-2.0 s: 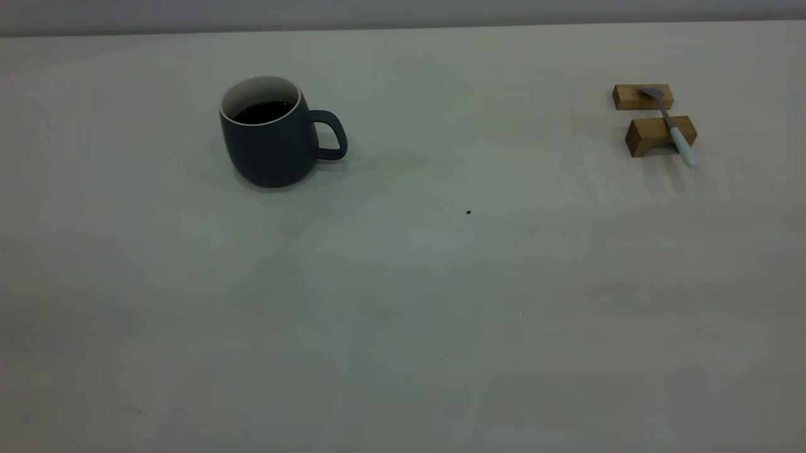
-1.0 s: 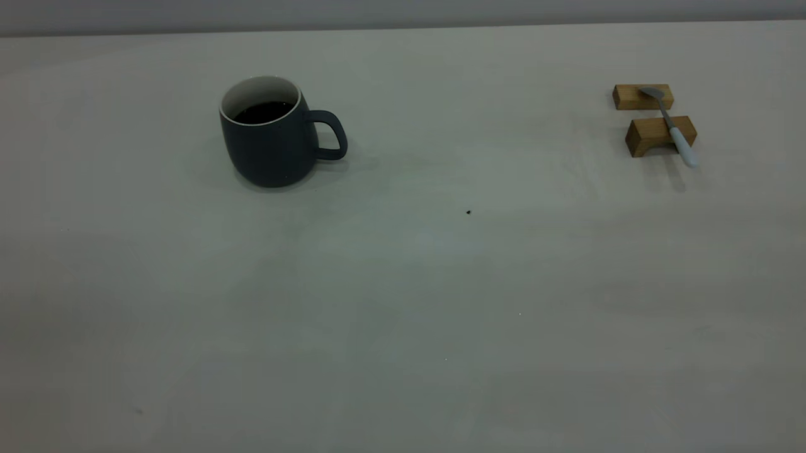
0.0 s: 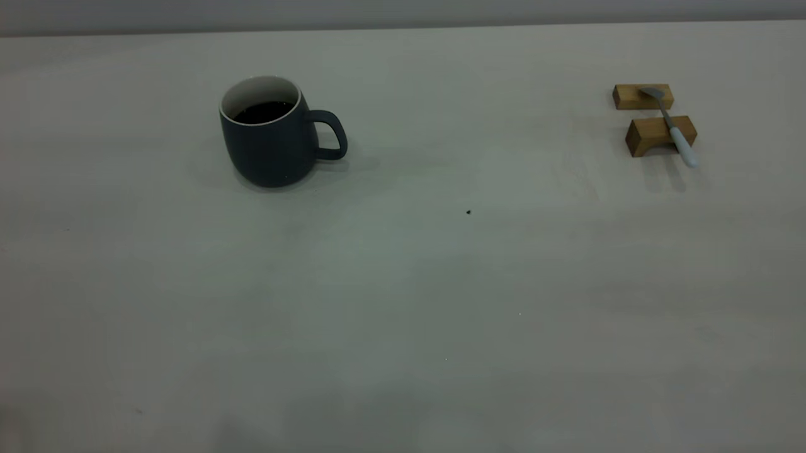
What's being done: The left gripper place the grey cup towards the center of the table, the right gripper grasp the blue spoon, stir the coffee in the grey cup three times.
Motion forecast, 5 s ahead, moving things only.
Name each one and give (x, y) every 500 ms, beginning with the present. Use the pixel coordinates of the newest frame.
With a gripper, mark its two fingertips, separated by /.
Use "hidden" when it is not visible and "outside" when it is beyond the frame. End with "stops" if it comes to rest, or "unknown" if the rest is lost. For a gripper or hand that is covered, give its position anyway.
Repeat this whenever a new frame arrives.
dark grey cup of coffee: (276, 131) (276, 131) (276, 131) (278, 131) (343, 126) (422, 128) (462, 132) stops
robot's left gripper: outside outside (119, 78)/(142, 99) (193, 114)/(196, 145) (284, 113)/(281, 148) (378, 105)/(380, 144) (398, 123)/(402, 161) outside outside outside outside

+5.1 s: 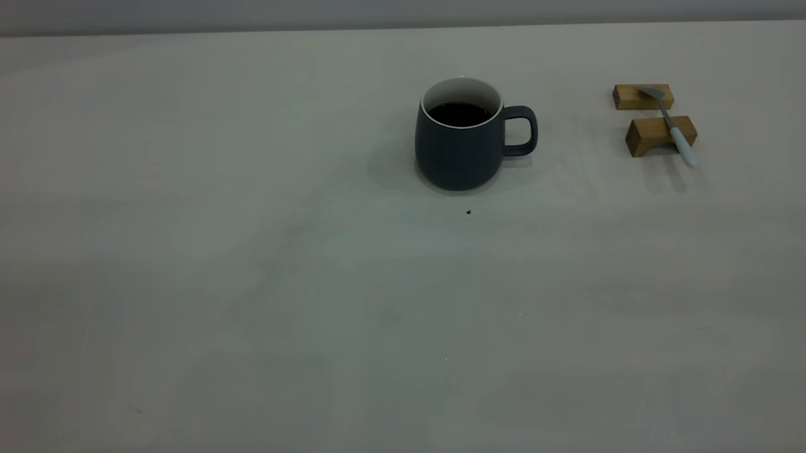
robot's right gripper: outside outside outside outside outside outside (773, 48)/outside (695, 98)/(748, 97) (668, 124)/(717, 122) (664, 155)/(710, 151) (657, 160)/(702, 156)

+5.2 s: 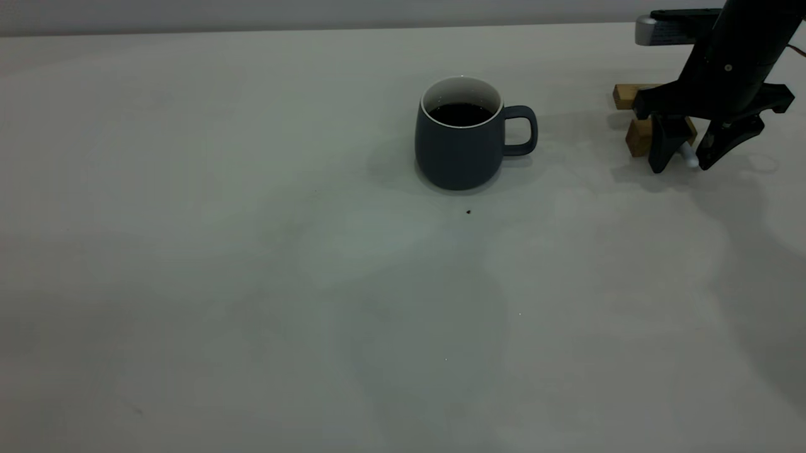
spoon with light blue handle: (671, 126) (651, 82) (631, 38) hidden hidden (494, 30) (482, 54) (456, 65) (468, 77) (478, 74) (480, 68)
robot's right gripper: (657, 165)/(702, 161) (671, 163)/(687, 161) (674, 96)/(683, 97) outside outside outside (466, 8)/(464, 13) (439, 40)/(437, 45) (463, 43)/(462, 48) (438, 37)/(437, 43) (471, 33)/(470, 40)

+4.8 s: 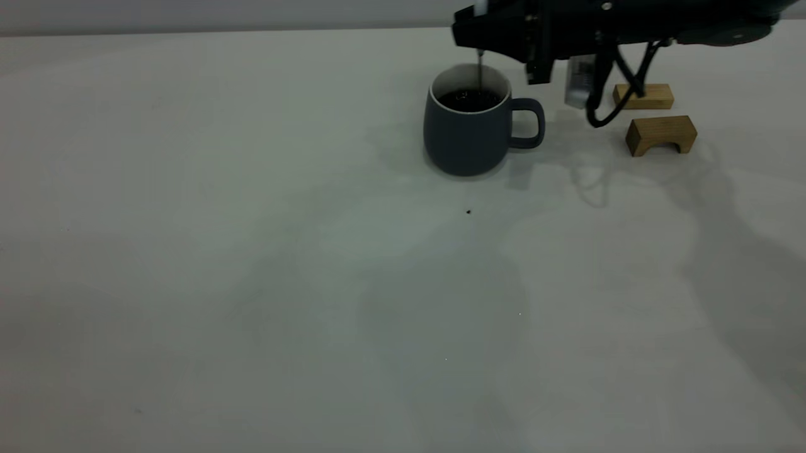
spoon with light blue handle: (480, 60) (475, 73) (467, 73) (482, 90) (482, 100) (482, 107) (479, 111) (470, 116) stops
robot's right gripper: (462, 26)/(461, 33) (442, 45)/(441, 52) (454, 39)/(452, 46) (464, 77)/(465, 85) (465, 83)/(467, 91) (465, 80)/(467, 90) (462, 67)/(473, 107) (490, 38)/(516, 81) outside outside outside

